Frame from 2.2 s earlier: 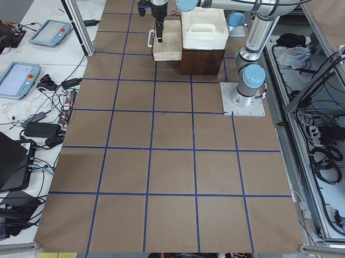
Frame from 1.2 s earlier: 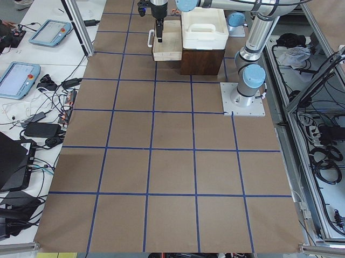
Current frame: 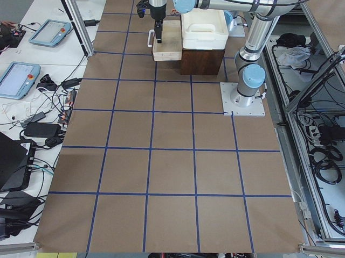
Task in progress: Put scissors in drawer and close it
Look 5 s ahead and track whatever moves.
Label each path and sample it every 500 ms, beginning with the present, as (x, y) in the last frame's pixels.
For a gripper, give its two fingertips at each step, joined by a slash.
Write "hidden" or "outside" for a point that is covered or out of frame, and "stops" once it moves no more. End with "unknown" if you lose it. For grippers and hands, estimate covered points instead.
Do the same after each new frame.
robot's right gripper: outside outside (182, 1)/outside (183, 3)/(175, 2) (182, 3)/(175, 2) (180, 3)/(176, 3) (179, 2)/(176, 1) outside outside outside (167, 15)/(163, 14)

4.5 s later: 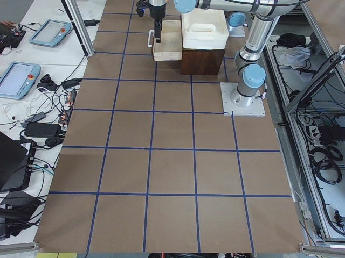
robot's left gripper: (159, 43)/(160, 32) (161, 44)/(161, 33) (161, 45)/(162, 33) (159, 45)/(160, 34) (159, 44)/(160, 33) (159, 41)/(160, 30) (153, 38)/(155, 28) (144, 37)/(145, 28) (137, 40)/(139, 31) (138, 45)/(139, 36) (140, 49)/(141, 40)
robot's right gripper: outside (167, 16)/(163, 15) (168, 31)/(164, 31) (171, 35)/(167, 35) (173, 35)/(166, 35) (172, 21)/(159, 19) outside outside outside stops

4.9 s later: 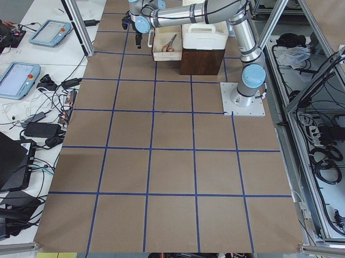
orange-handled scissors: (169, 44) (169, 44) (170, 44) (172, 44) (177, 44) (182, 44) hidden hidden hidden hidden hidden
wooden drawer with white handle: (168, 40) (168, 40) (168, 40) (171, 40) (176, 40) (182, 40) (183, 40) (184, 40) (185, 40) stops
robot's left gripper: (140, 48)/(141, 39) (144, 50)/(145, 41) (147, 50)/(147, 41) (150, 49)/(151, 40) (155, 48)/(156, 39) (160, 48)/(160, 39) (165, 47)/(165, 38) (167, 47)/(167, 39) (158, 46)/(158, 37) (158, 48)/(158, 39) (164, 48)/(164, 40)

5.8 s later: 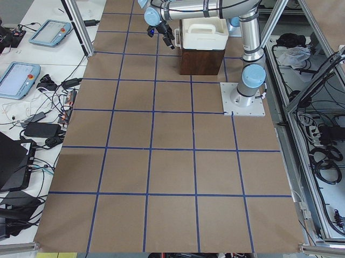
robot's left gripper: (174, 48)/(174, 40) (173, 47)/(174, 39) (166, 43)/(166, 34) (156, 36)/(156, 27) (157, 33)/(158, 23) (161, 33)/(163, 23) (161, 35)/(163, 25) (159, 38)/(161, 28) (159, 39)/(161, 28) stops

